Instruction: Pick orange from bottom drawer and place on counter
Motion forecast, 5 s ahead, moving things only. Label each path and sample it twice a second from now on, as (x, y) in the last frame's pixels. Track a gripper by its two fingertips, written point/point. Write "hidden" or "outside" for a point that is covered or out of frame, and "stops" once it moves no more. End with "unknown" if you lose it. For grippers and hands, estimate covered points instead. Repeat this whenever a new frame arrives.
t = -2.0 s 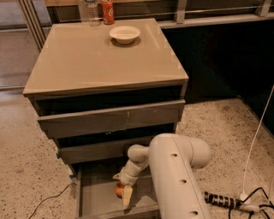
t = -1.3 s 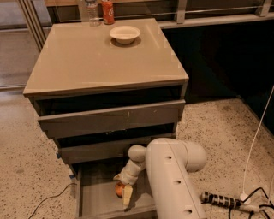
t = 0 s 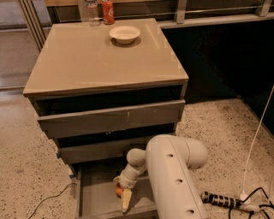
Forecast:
orange: (122, 189) (122, 189) (122, 189) (122, 189) (122, 189) (122, 189) (122, 189) (122, 190) (123, 193) (124, 196) (125, 196)
robot gripper: (124, 211)/(114, 180) (122, 212)/(114, 180) (122, 211)/(115, 179) (122, 211)/(115, 179) (122, 213)/(114, 179) (122, 212)/(115, 179) (122, 210)/(116, 178) (121, 208)/(116, 179) (119, 204)/(116, 185) (118, 200)/(116, 191) (117, 198)/(116, 193)

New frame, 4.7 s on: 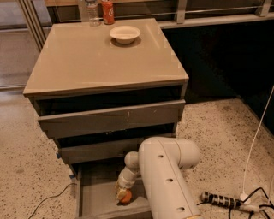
robot gripper: (117, 199)/(116, 192) (117, 197)/(116, 194) (117, 197)/(116, 194) (118, 200)/(116, 190) (122, 210)/(116, 178) (123, 209)/(118, 177) (125, 207)/(119, 177) (126, 208)/(120, 178) (127, 208)/(121, 181) (127, 208)/(121, 185) (127, 208)/(121, 192)

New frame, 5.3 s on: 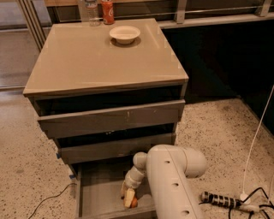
orange: (131, 202) (132, 200) (133, 198) (130, 198) (122, 198) (114, 198) (112, 193) (112, 193) (112, 193) (112, 193) (112, 197)
robot gripper: (127, 208)/(122, 196) (127, 208)/(122, 197) (127, 208)/(122, 197) (127, 208)/(122, 194) (127, 207)/(122, 186) (127, 207)/(122, 179) (122, 207)/(116, 177) (121, 208)/(114, 178) (116, 209)/(110, 181) (115, 209)/(110, 183) (112, 206)/(109, 189)

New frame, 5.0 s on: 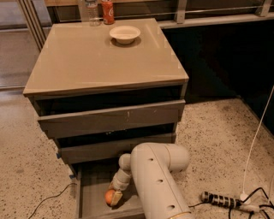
orange: (112, 197) (112, 197) (113, 197) (113, 198) (114, 199) (116, 199) (117, 199) (119, 198) (123, 195) (130, 193) (131, 193)
robot gripper: (112, 206)/(109, 189) (112, 206)/(109, 189) (112, 206)/(109, 189) (112, 207)/(110, 190) (113, 208)/(110, 191) (115, 209)/(112, 190) (117, 209)/(114, 189) (119, 207)/(116, 188) (123, 205)/(121, 185) (130, 203)/(128, 183) (130, 203)/(129, 183)

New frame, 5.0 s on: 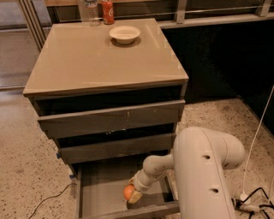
orange: (131, 193) (142, 186) (145, 183) (145, 175) (143, 173) (143, 167) (143, 165) (143, 161) (142, 156) (142, 150) (142, 144)
robot gripper: (130, 203)/(129, 183) (141, 197)/(141, 176) (144, 193)/(144, 173) (143, 186)/(144, 165) (141, 183)/(142, 163) (140, 178)/(142, 156) (140, 176)/(142, 154) (140, 172)/(142, 150) (139, 168)/(141, 145) (139, 163)/(141, 138) (139, 157)/(141, 132)

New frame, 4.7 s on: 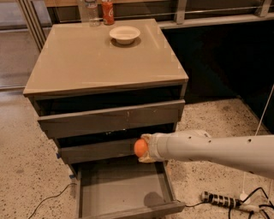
orange: (142, 148) (141, 142) (140, 134) (139, 124) (140, 116) (140, 107) (141, 95) (142, 85) (144, 68) (142, 63) (140, 51)
robot gripper: (139, 160)/(141, 136) (138, 155)/(141, 130) (137, 148)/(140, 121) (136, 138)/(139, 110) (136, 130)/(140, 101) (137, 122)/(140, 92) (137, 111)/(141, 80) (138, 100)/(143, 68) (140, 84)/(145, 50) (138, 80)/(143, 45) (136, 68)/(141, 33)

